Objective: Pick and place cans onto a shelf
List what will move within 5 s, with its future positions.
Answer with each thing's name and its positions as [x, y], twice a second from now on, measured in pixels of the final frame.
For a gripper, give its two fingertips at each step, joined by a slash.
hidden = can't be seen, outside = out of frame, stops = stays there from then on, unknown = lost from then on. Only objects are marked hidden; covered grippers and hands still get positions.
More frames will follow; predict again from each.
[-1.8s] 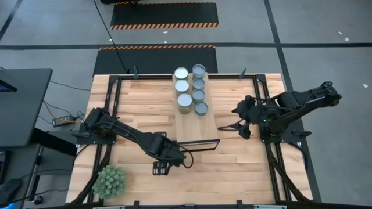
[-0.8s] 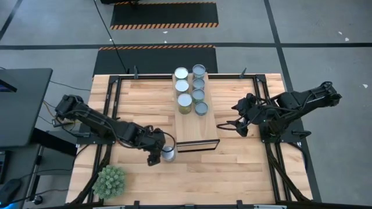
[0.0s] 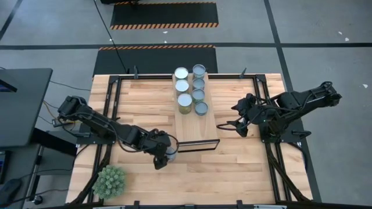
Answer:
silver-lidded can: [170, 154] [171, 155] [171, 155] [171, 156] [170, 155] [167, 154] [168, 139] [169, 121] [179, 119] [184, 120] [184, 120]
robot's left gripper: [165, 144]/[169, 159] [167, 146]/[171, 161] [167, 145]/[171, 160] [168, 148]/[171, 163] [168, 150]/[171, 163] [165, 151]/[168, 163] [158, 140]/[163, 151] [163, 117]/[170, 126] [173, 112]/[181, 120] [177, 114]/[185, 123] [177, 114]/[186, 124]

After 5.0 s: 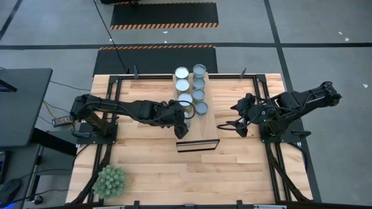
robot's right gripper: [226, 122]/[231, 109] [226, 122]/[231, 109] [226, 122]/[231, 109] [227, 122]/[231, 109] [227, 122]/[231, 109] [226, 123]/[230, 109] [224, 125]/[227, 111] [219, 123]/[221, 110] [216, 121]/[218, 108] stops

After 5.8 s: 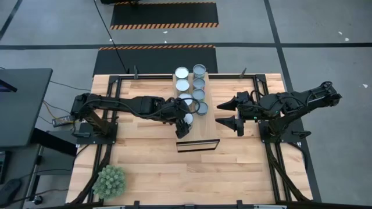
robot's left gripper: [184, 112]/[190, 125] [185, 112]/[191, 125] [186, 112]/[192, 126] [188, 111]/[194, 126] [192, 109]/[197, 125] [198, 119]/[200, 138] [193, 130]/[195, 148] [191, 128]/[194, 145] [191, 124]/[195, 141] [189, 132]/[191, 149] [195, 132]/[201, 146]

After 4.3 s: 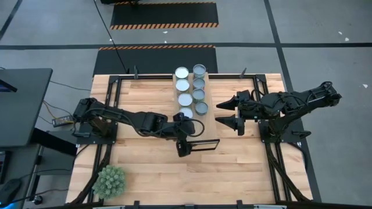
robot's left gripper: [193, 126]/[197, 143] [192, 131]/[197, 146] [194, 144]/[198, 157] [194, 143]/[198, 156] [190, 129]/[196, 144] [176, 116]/[182, 132] [162, 111]/[168, 123] [151, 109]/[157, 116] [152, 107]/[158, 114] [148, 108]/[155, 114] [146, 107]/[152, 111]
robot's right gripper: [215, 118]/[217, 106] [215, 118]/[216, 106] [215, 114]/[216, 102] [216, 111]/[215, 99] [225, 103]/[226, 92] [246, 94]/[246, 82] [260, 88]/[260, 77] [251, 109]/[249, 99] [242, 122]/[241, 111] [249, 113]/[246, 104] [261, 103]/[258, 99]

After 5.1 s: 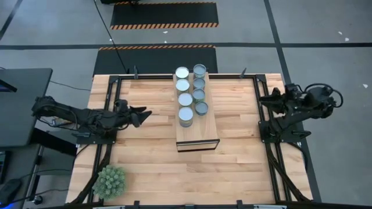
robot's left gripper: [146, 108]/[152, 111] [144, 107]/[148, 109] [144, 108]/[147, 110] [144, 107]/[146, 109] [144, 108]/[147, 110] [144, 107]/[146, 109] [144, 108]/[147, 110] [148, 116]/[151, 124] stops
robot's right gripper: [260, 103]/[258, 99] [255, 106]/[253, 103] [255, 105]/[252, 102] [247, 110]/[245, 107] [240, 113]/[240, 113] [238, 107]/[238, 107] [238, 101]/[237, 101] [232, 108]/[232, 108] stops

